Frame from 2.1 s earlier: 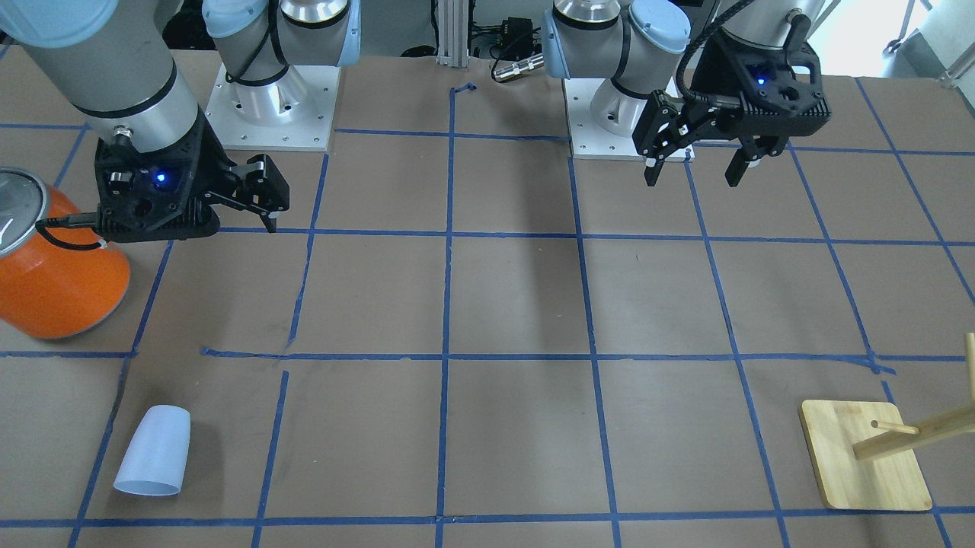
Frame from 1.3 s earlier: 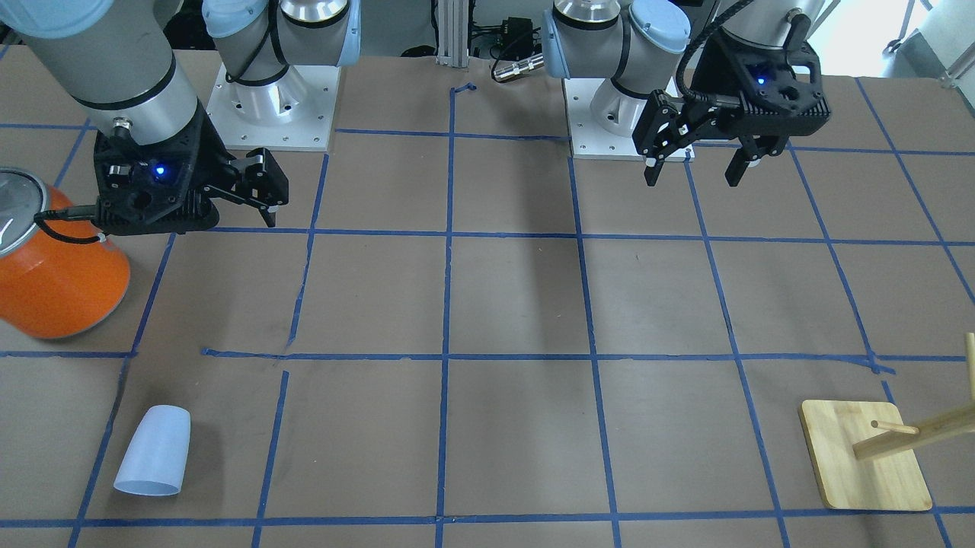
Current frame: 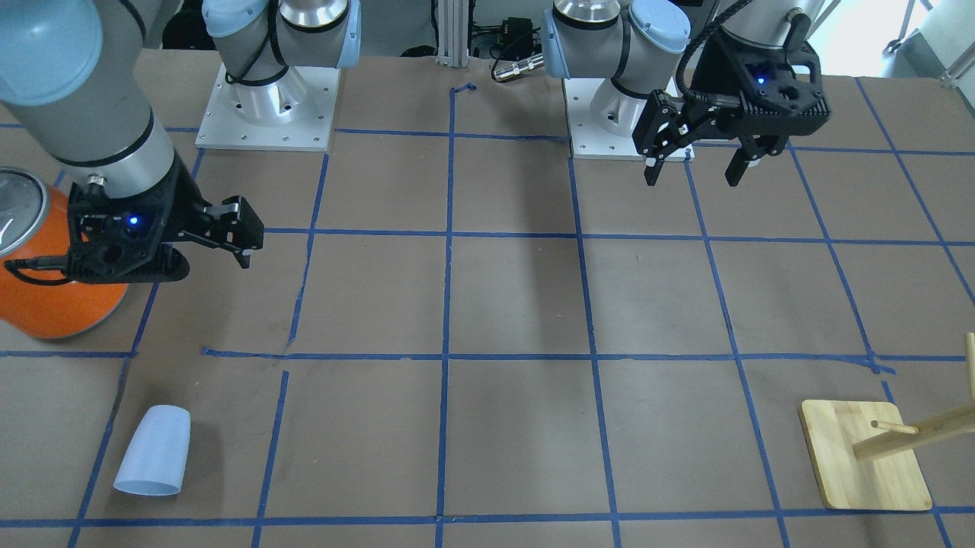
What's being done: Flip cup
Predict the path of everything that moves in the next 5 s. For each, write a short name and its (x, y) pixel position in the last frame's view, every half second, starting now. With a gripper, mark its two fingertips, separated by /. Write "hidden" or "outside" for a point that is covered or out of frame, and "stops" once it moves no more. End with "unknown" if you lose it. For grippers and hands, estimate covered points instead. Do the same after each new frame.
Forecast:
light blue cup: (154, 452) (154, 452) (154, 452) (154, 452) (156, 455) (158, 457) (224, 460) (334, 435) (426, 404) (482, 386) (497, 384)
robot's right gripper: (246, 260)/(163, 264) (200, 345)/(121, 346) (164, 422)/(91, 418) (179, 452)/(112, 449) (197, 456)/(133, 454) (192, 471)/(136, 475) (228, 472)/(168, 482) (369, 430)/(320, 461) (453, 394)/(430, 435) (497, 376)/(492, 417) (511, 374)/(515, 412)

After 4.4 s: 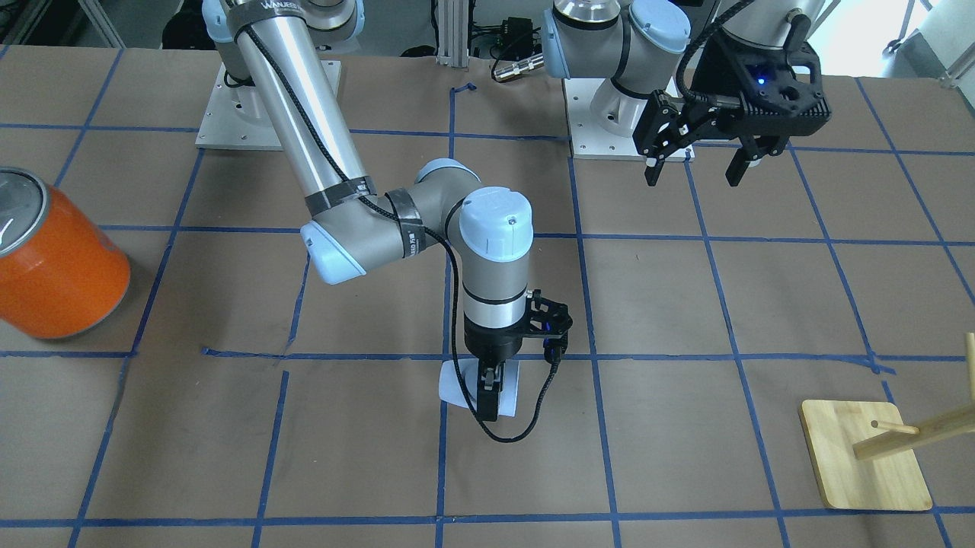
light blue cup: (480, 387) (496, 384) (511, 382) (516, 387) (519, 388) (518, 384) (518, 383) (518, 384) (518, 384) (514, 385) (510, 387)
robot's left gripper: (725, 183)/(651, 183) (726, 183)/(651, 182) (726, 185)/(652, 184) (733, 201)/(658, 199) (729, 222)/(655, 220) (695, 292)/(629, 287) (614, 350)/(566, 336) (578, 371)/(540, 349) (544, 383)/(516, 365) (516, 384)/(503, 375) (511, 384)/(510, 383)
robot's right gripper: (493, 378)/(487, 419) (510, 374)/(513, 413) (518, 370)/(524, 408) (523, 362)/(531, 407) (519, 355)/(519, 402) (462, 357)/(424, 403) (286, 366)/(213, 398) (229, 318)/(150, 318) (257, 261)/(179, 255) (263, 252)/(186, 246) (256, 237)/(177, 229)

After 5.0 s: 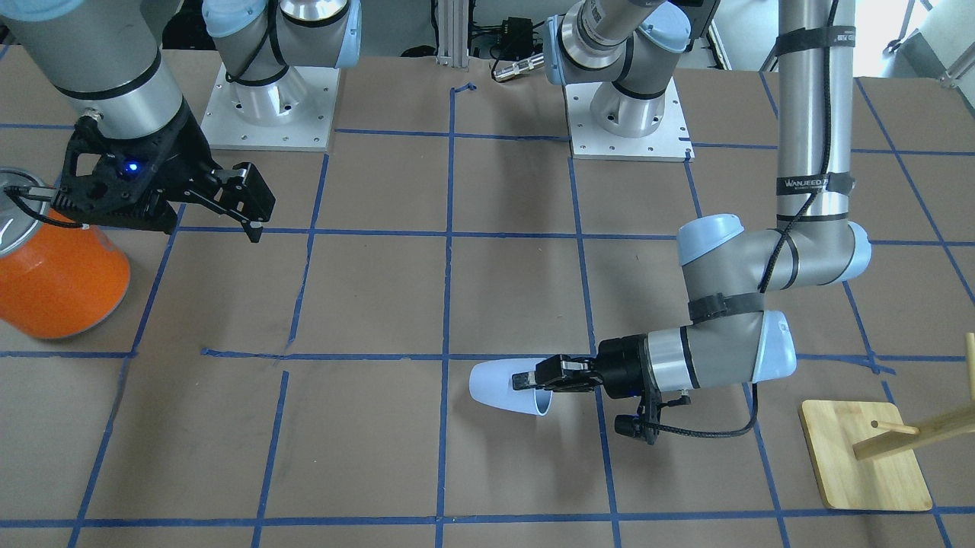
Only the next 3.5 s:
light blue cup: (510, 387) (597, 410) (683, 433) (702, 429) (702, 419) stops
robot's left gripper: (511, 384)/(510, 383) (579, 427)/(577, 427) (669, 441)/(665, 441) (688, 429)/(684, 428) (690, 431)/(667, 424) (725, 398)/(658, 380) (736, 272)/(657, 261) (708, 211)/(629, 205)
robot's right gripper: (256, 237)/(177, 229) (254, 238)/(175, 230) (253, 239)/(175, 231) (253, 239)/(175, 231) (253, 240)/(175, 232) (257, 239)/(180, 231) (235, 234)/(155, 224) (246, 226)/(167, 218)

